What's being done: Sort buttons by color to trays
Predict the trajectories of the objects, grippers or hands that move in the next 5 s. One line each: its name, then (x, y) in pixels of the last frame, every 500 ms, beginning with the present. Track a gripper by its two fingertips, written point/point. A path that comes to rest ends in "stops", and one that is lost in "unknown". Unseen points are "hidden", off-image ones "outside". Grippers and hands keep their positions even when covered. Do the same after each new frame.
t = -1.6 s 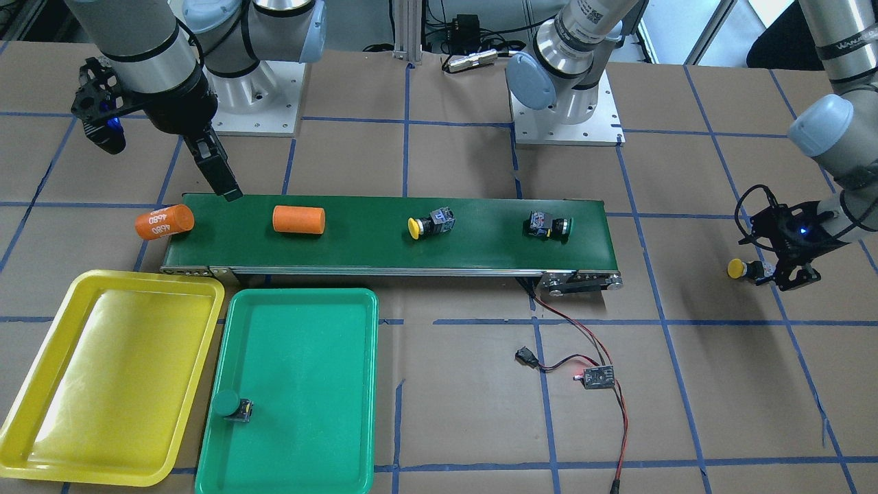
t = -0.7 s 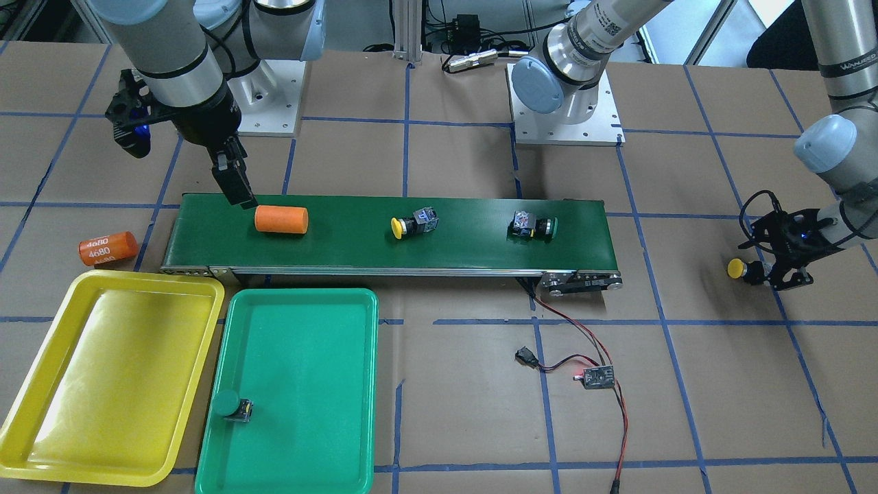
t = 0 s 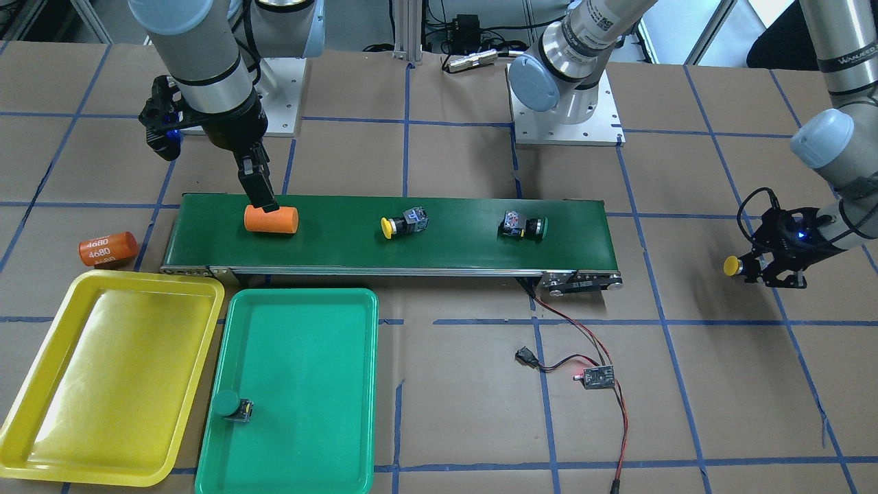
plain orange cylinder: (270, 220) (260, 219) (250, 219) (240, 218) (230, 218) (221, 217) (210, 217) (200, 217) (190, 217) (181, 216) (158, 226)
yellow push button: (403, 222) (394, 222) (384, 222) (375, 222) (365, 222) (355, 221) (346, 222) (336, 224) (325, 227) (310, 234) (254, 257)
green push button: (523, 226) (513, 227) (504, 227) (494, 228) (484, 228) (475, 228) (465, 227) (455, 227) (446, 226) (438, 225) (429, 225)
yellow push button: (746, 268) (690, 251) (634, 235) (584, 222) (575, 231) (565, 239) (556, 240) (546, 240) (537, 240) (528, 240) (517, 240)
robot's left gripper: (739, 281)/(735, 263) (684, 267)/(682, 247) (605, 237)/(603, 218) (584, 237)/(582, 217) (595, 244)/(588, 213) (597, 224)/(585, 190) (595, 180)/(572, 145) (616, 178)/(572, 144) (634, 170)/(569, 149) (648, 159)/(582, 154) (648, 154)/(584, 154)
robot's right gripper: (274, 206)/(265, 162) (290, 209)/(279, 167) (301, 222)/(289, 181) (302, 226)/(290, 184) (316, 238)/(302, 196) (334, 244)/(318, 204) (341, 245)/(326, 205) (344, 242)/(328, 201) (337, 234)/(329, 216) (322, 237)/(315, 222) (270, 254)/(260, 240)

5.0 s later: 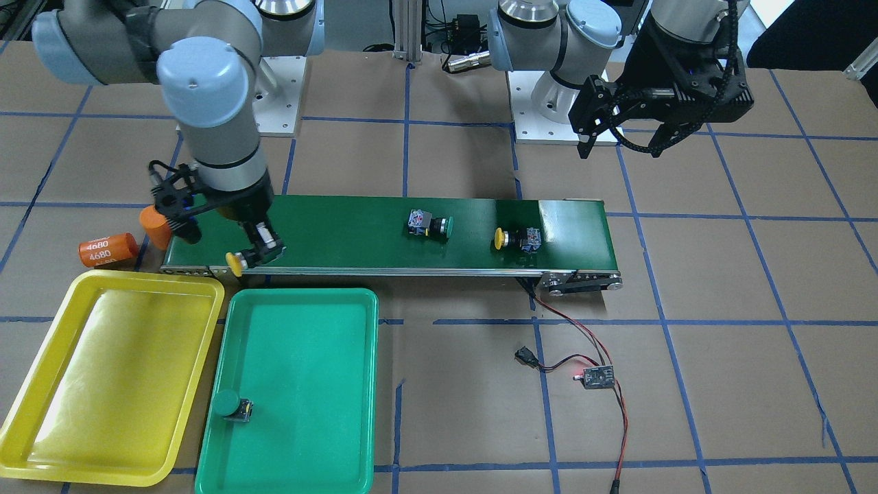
plain orange cylinder: (158, 226) (145, 222) (133, 217) stops
yellow push button: (254, 257) (193, 299) (132, 342) (141, 363) (151, 384) (159, 402) stops
green push button: (429, 225) (420, 225) (410, 225) (400, 225) (389, 224) (379, 224) (369, 224) (359, 224) (350, 223) (340, 223) (331, 222)
yellow push button: (517, 240) (508, 239) (499, 239) (489, 239) (478, 239) (468, 239) (458, 239) (447, 239) (438, 239) (428, 239) (419, 239)
robot's right gripper: (270, 254)/(260, 240) (151, 286)/(139, 272) (125, 330)/(109, 310) (129, 279)/(97, 241) (146, 177)/(116, 139) (186, 177)/(169, 136) (217, 184)/(208, 141) (245, 197)/(238, 157) (261, 203)/(254, 163) (285, 221)/(279, 181) (293, 228)/(287, 188)

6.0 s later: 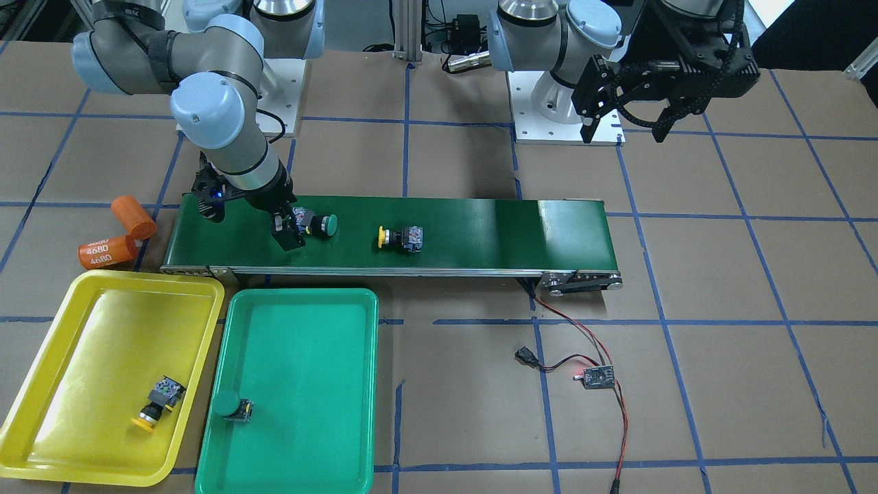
green push button: (314, 224) (305, 231) (288, 243) (281, 299) (274, 355) stops
yellow push button: (401, 239) (391, 239) (381, 239) (371, 239) (361, 239) (352, 238) (343, 237) (333, 237) (322, 237) (313, 237) (304, 236)
robot's left gripper: (652, 139)/(587, 139) (651, 139)/(586, 139) (650, 139)/(585, 139) (646, 141)/(582, 141) (646, 142)/(582, 142) (645, 144)/(580, 143) (641, 142)/(577, 141) (639, 143)/(576, 142) stops
robot's right gripper: (298, 241)/(291, 201) (299, 240)/(294, 219) (276, 256)/(269, 238) (263, 326)/(253, 306) (261, 327)/(242, 284) (258, 230)/(241, 184) (260, 222)/(247, 175) (262, 244)/(250, 197) (283, 249)/(274, 205) (299, 255)/(291, 214) (303, 250)/(294, 209)

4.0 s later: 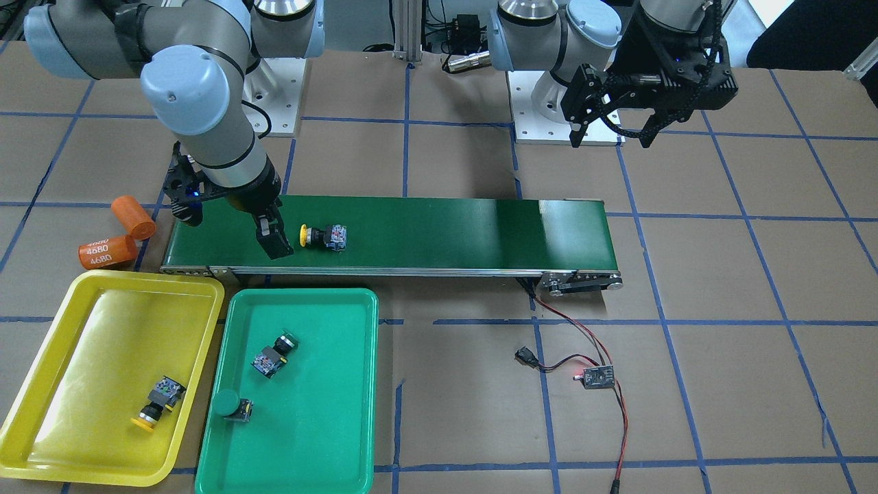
yellow push button: (322, 237) (313, 237) (304, 236) (295, 236) (285, 237) (246, 245) (167, 263) (141, 284) (137, 306) (134, 329) (133, 332)
robot's right gripper: (283, 249)/(274, 205) (299, 255)/(291, 214) (303, 250)/(294, 209) (305, 246)/(298, 214) (301, 242)/(296, 224) (274, 244)/(265, 225) (179, 262)/(167, 244) (126, 298)/(113, 280) (122, 311)/(107, 290) (127, 309)/(102, 276) (151, 264)/(112, 225)

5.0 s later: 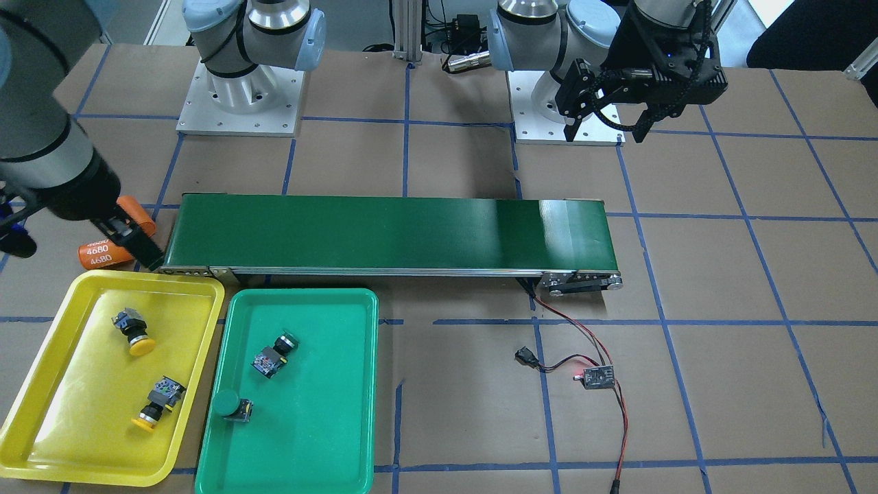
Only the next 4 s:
robot's left gripper: (632, 139)/(570, 137) (632, 139)/(570, 137) (632, 139)/(570, 137) (633, 139)/(570, 137) (639, 145)/(576, 144) (644, 133)/(581, 133) (646, 120)/(584, 122) (643, 109)/(582, 110) (651, 92)/(589, 94)
robot's right gripper: (151, 264)/(112, 225) (237, 163)/(181, 141) (215, 143)/(156, 121) (220, 125)/(161, 107) (238, 119)/(177, 111) (237, 120)/(175, 113) (234, 119)/(171, 112) (225, 121)/(161, 112) (225, 124)/(161, 115)

